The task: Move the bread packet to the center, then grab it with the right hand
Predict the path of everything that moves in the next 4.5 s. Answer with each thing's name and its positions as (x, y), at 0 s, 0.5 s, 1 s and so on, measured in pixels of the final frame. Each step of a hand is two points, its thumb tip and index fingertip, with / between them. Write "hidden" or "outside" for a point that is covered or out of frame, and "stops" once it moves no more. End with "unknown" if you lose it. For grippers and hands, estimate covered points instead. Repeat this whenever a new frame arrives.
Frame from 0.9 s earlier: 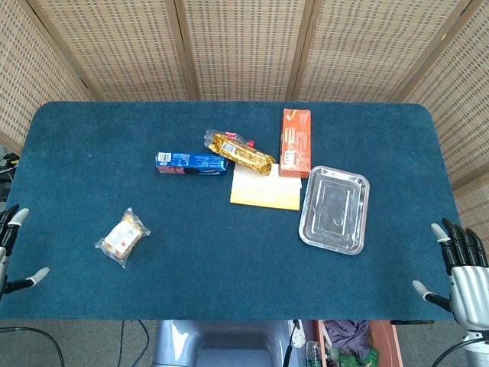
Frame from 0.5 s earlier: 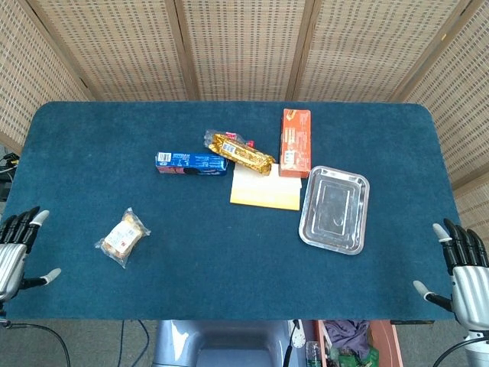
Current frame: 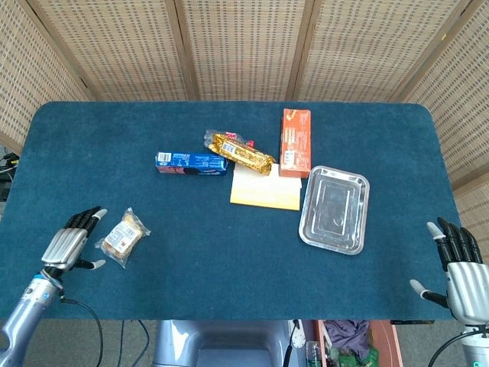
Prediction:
clear-wrapped bread packet: (123, 238) (125, 240) (150, 226) (219, 229) (245, 232) (244, 234) (244, 234) (244, 234) (254, 222) (315, 211)
left robot hand: (104, 261)/(105, 210) (112, 262)/(121, 218) (140, 245)/(147, 203) (203, 240)/(224, 202) (197, 220)/(216, 173) (116, 220)/(109, 163) (71, 235)/(51, 176) (68, 238)/(48, 181) (69, 239)/(49, 182) (72, 240)/(55, 183)
right robot hand: (411, 281)/(429, 223) (411, 281)/(429, 223) (416, 279)/(434, 222) (424, 273)/(445, 217) (406, 270)/(418, 214) (344, 270)/(327, 220) (282, 266)/(249, 228) (256, 254)/(224, 220) (259, 235)/(235, 206) (320, 219)/(302, 189)

